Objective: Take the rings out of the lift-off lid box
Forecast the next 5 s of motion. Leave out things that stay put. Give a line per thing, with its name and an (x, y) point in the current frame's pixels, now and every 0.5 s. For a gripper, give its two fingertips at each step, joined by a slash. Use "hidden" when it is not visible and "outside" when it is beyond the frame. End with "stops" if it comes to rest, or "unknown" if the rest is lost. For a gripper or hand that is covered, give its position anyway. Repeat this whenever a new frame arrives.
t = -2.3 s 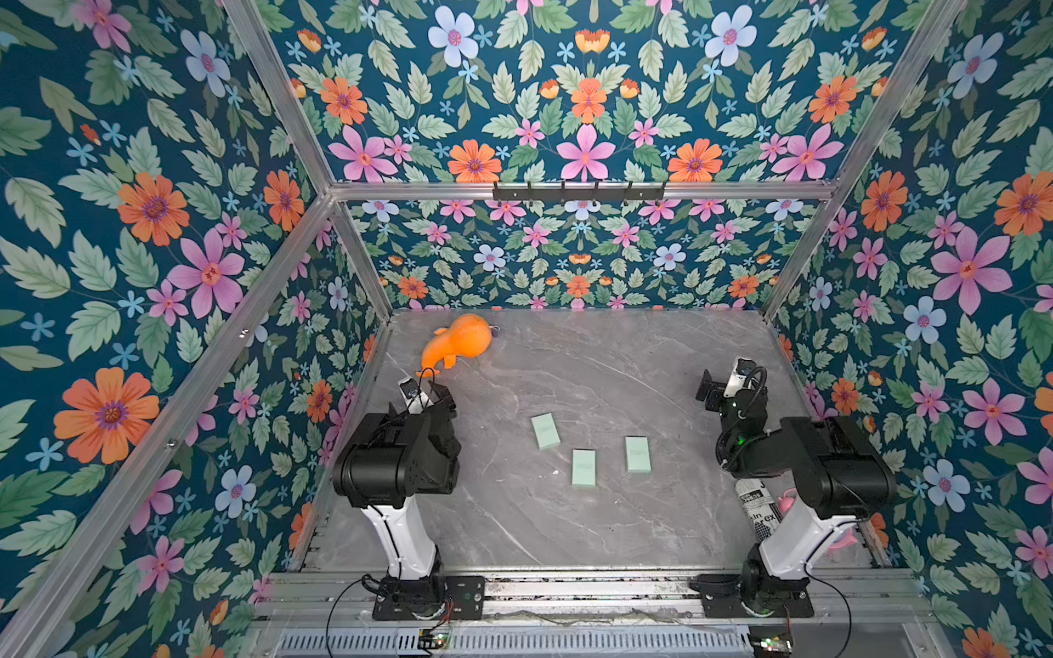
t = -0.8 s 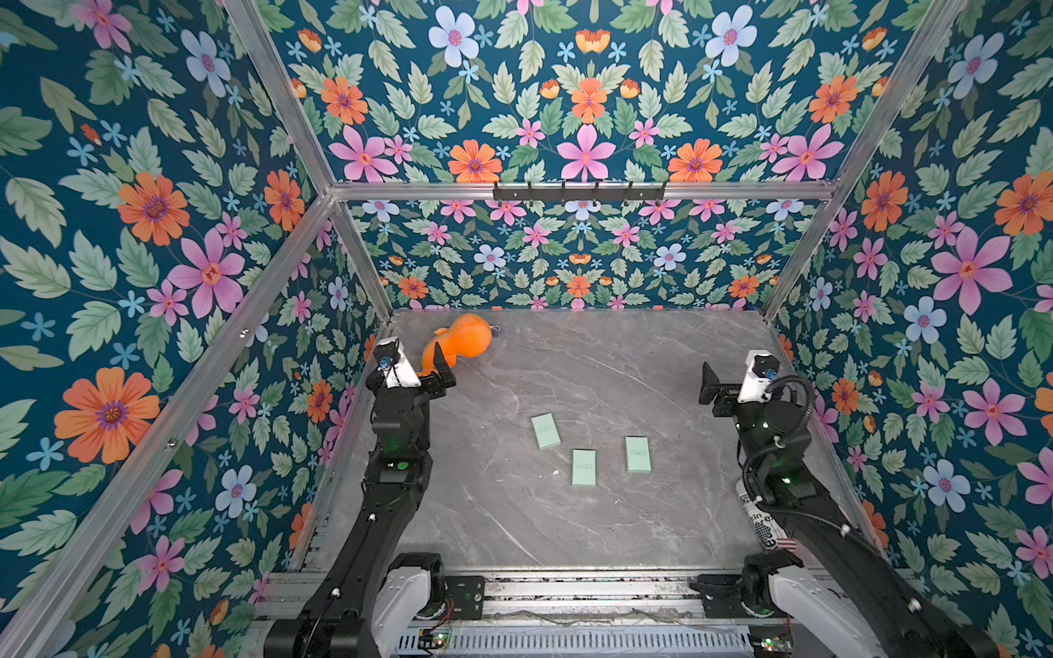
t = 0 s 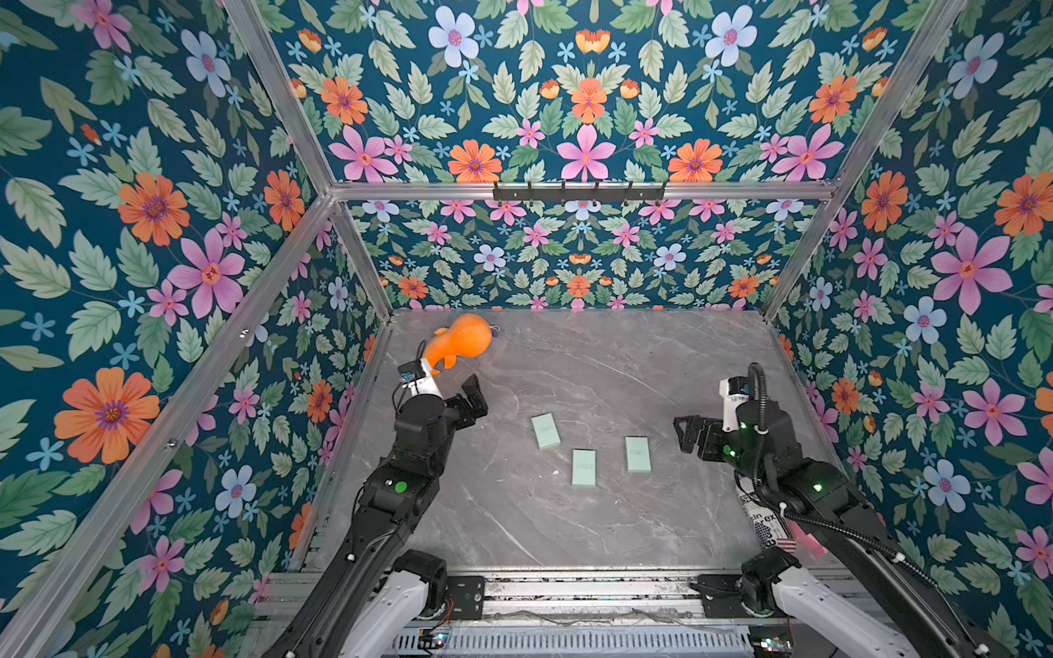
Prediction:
tan box base with black insert: (637, 457) hidden hidden (637, 457) (637, 457) (633, 449) (628, 443) (623, 453) (618, 458) stops
robot's left gripper: (432, 391)/(475, 377) (436, 401)/(481, 389) (440, 404)/(485, 392) (441, 405)/(486, 393) (443, 405)/(488, 394) (469, 408)/(513, 407) (535, 426)/(571, 455) (574, 430)/(601, 469) (592, 441)/(614, 485) stops
robot's right gripper: (674, 421)/(715, 426) (643, 452)/(683, 454) (623, 451)/(657, 453) (622, 457)/(649, 457) (625, 458)/(647, 458) (626, 451)/(645, 451) (622, 452)/(639, 449) (619, 463)/(634, 458) (613, 466)/(627, 462) stops

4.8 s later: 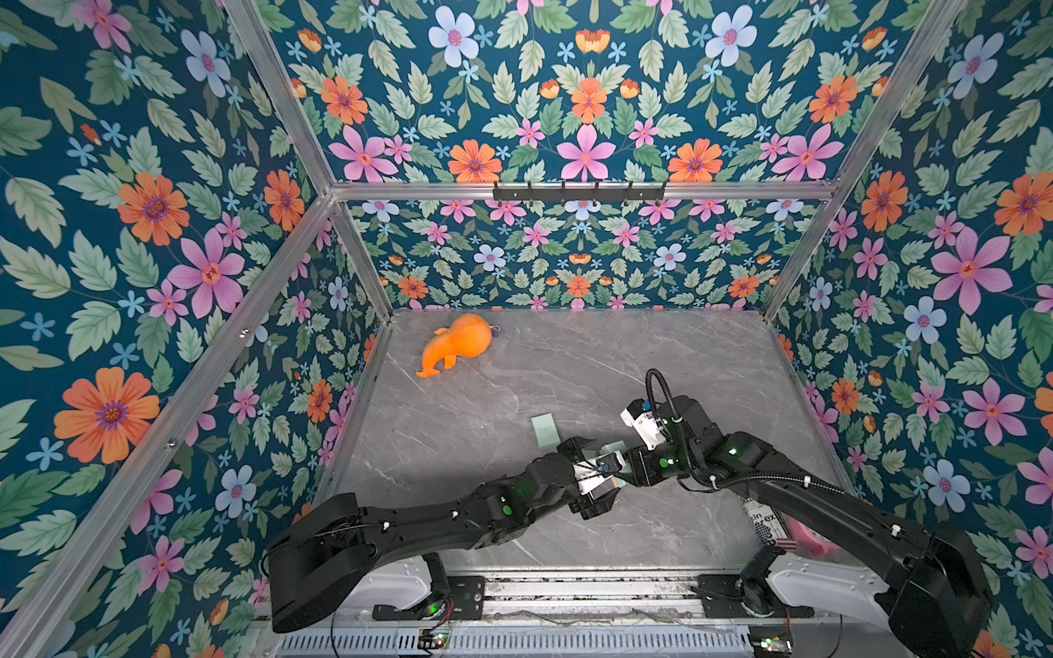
mint green box lid: (617, 456) (617, 456) (615, 453) (614, 451) (614, 450) (618, 447) (637, 442) (671, 435) (694, 436) (695, 451) (690, 461)
tan box base with black insert: (614, 461) (614, 461) (612, 458) (610, 456) (608, 455) (605, 453) (604, 454) (614, 458) (631, 471) (646, 484) (641, 481)
robot's left gripper: (597, 442)/(618, 486) (598, 444)/(618, 484) (599, 443)/(618, 481) (599, 444)/(616, 477) (599, 443)/(616, 476) (598, 442)/(616, 474) (586, 442)/(604, 473) (593, 442)/(615, 470) (620, 465)/(646, 492) (624, 478)/(654, 498) (623, 480)/(654, 493)
robot's right gripper: (610, 471)/(624, 466) (610, 470)/(623, 465) (608, 469)/(621, 463) (607, 467)/(619, 461) (607, 466)/(620, 460) (608, 464)/(621, 458) (627, 449)/(641, 444) (660, 429)/(676, 431) (682, 442)/(699, 450) (685, 452)/(702, 461) (677, 460)/(693, 469)

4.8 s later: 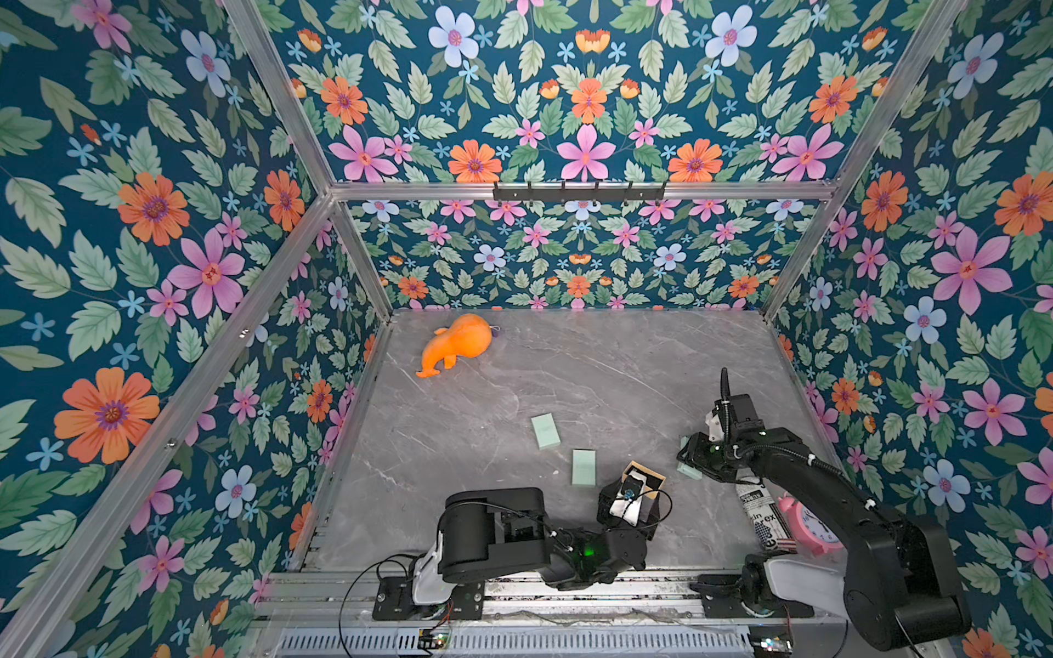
robot's left gripper: (624, 477)/(655, 492) (621, 485)/(652, 496) (621, 484)/(654, 495) (622, 481)/(662, 497) (606, 446)/(650, 461) (562, 450)/(605, 456) (542, 471)/(583, 468) (542, 476)/(582, 472) (544, 479)/(584, 475) (551, 485)/(589, 480) (570, 489)/(603, 483)
robot's right gripper: (678, 458)/(695, 467) (675, 462)/(692, 470) (672, 463)/(689, 471) (672, 462)/(689, 469) (668, 461)/(692, 471) (661, 460)/(681, 464) (643, 486)/(656, 487) (637, 484)/(648, 486) (637, 487)/(644, 488) (638, 489)/(640, 489) (635, 488)/(636, 488)

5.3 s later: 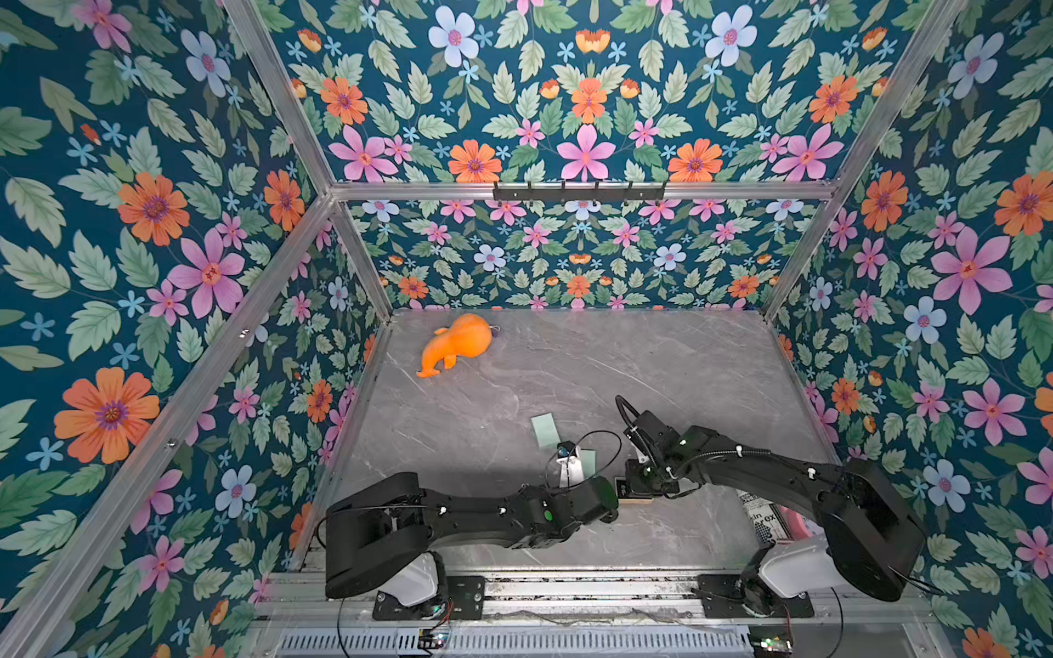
robot's left gripper: (581, 492)/(609, 487) (593, 498)/(614, 495) stops

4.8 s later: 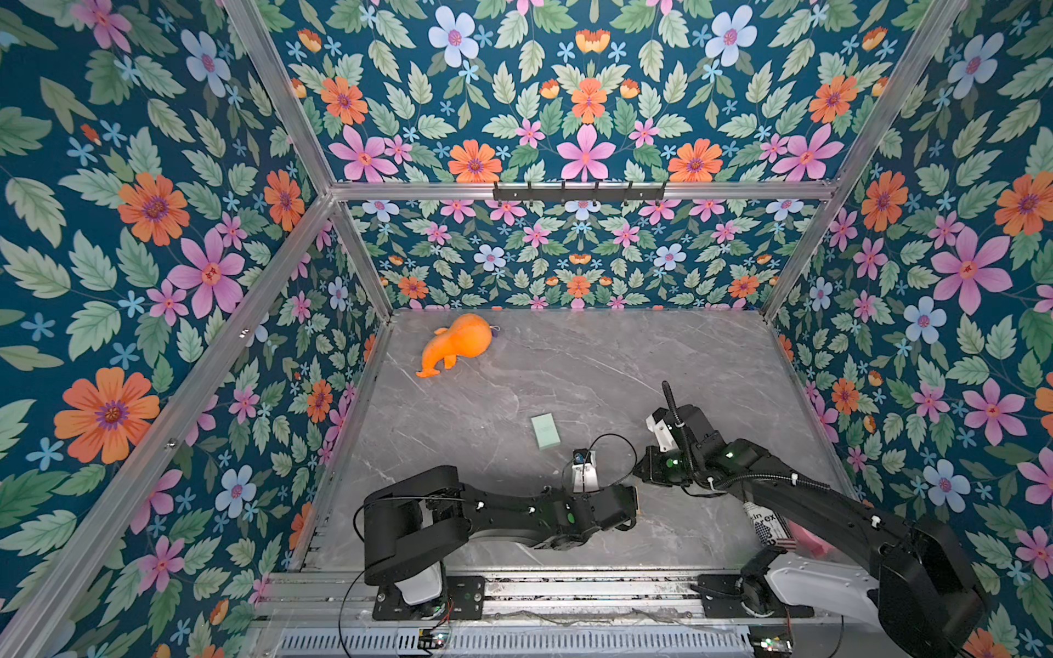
robot's left gripper: (602, 499)/(604, 499) (596, 500)/(601, 499) (593, 497)/(602, 496) (583, 490)/(600, 487) (575, 489)/(594, 486) (572, 492)/(590, 489) (570, 493)/(589, 490) (562, 495)/(580, 492) (557, 497)/(575, 493) (561, 499)/(579, 495) (574, 499)/(592, 495)
robot's right gripper: (633, 472)/(634, 472) (639, 472)/(640, 473) (638, 471)/(641, 471) (643, 468)/(654, 470) (634, 494)/(647, 495) (628, 497)/(642, 497) (627, 479)/(640, 479) (602, 500)/(616, 497) (600, 502)/(610, 500) stops

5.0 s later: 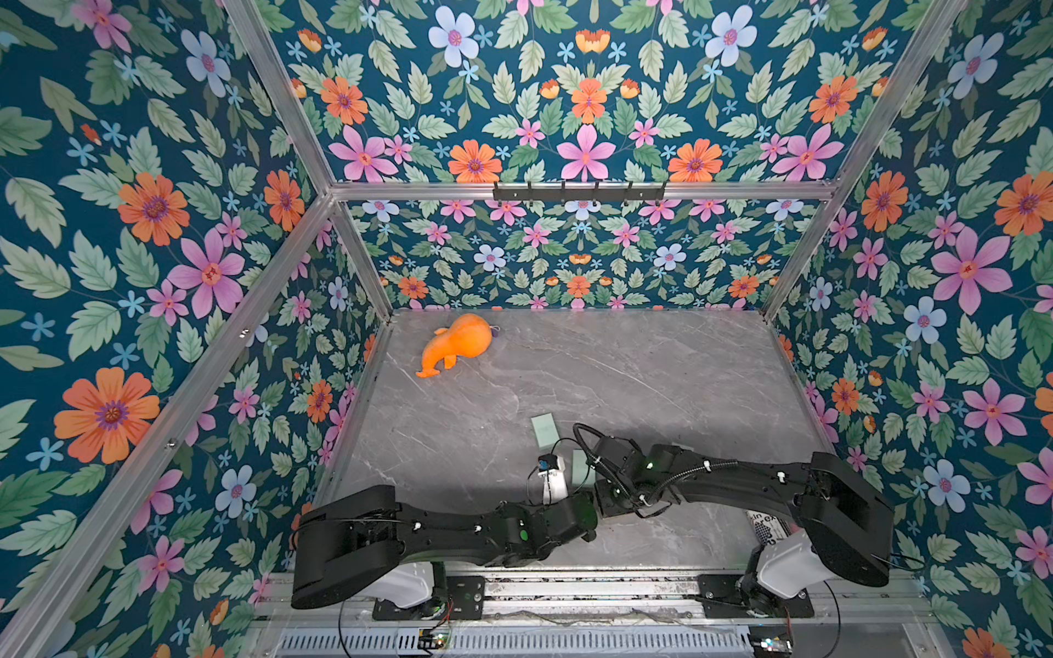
robot's left gripper: (574, 499)/(592, 495) (586, 501)/(600, 498) (592, 503)/(600, 501) (594, 505)/(600, 504) (590, 498)/(604, 496) (602, 512)/(635, 507) (615, 529)/(651, 522) (615, 529)/(650, 520) (609, 518)/(643, 506) (609, 494)/(641, 479) (611, 463)/(643, 449)
robot's right gripper: (605, 504)/(609, 504) (604, 504)/(607, 504) (603, 504)/(606, 503) (605, 501)/(608, 501) (634, 480)/(636, 481) (659, 500)/(662, 501) (654, 499)/(657, 500) (653, 498)/(656, 499) (658, 503)/(667, 506) (659, 502)/(673, 507) (656, 496)/(682, 505)

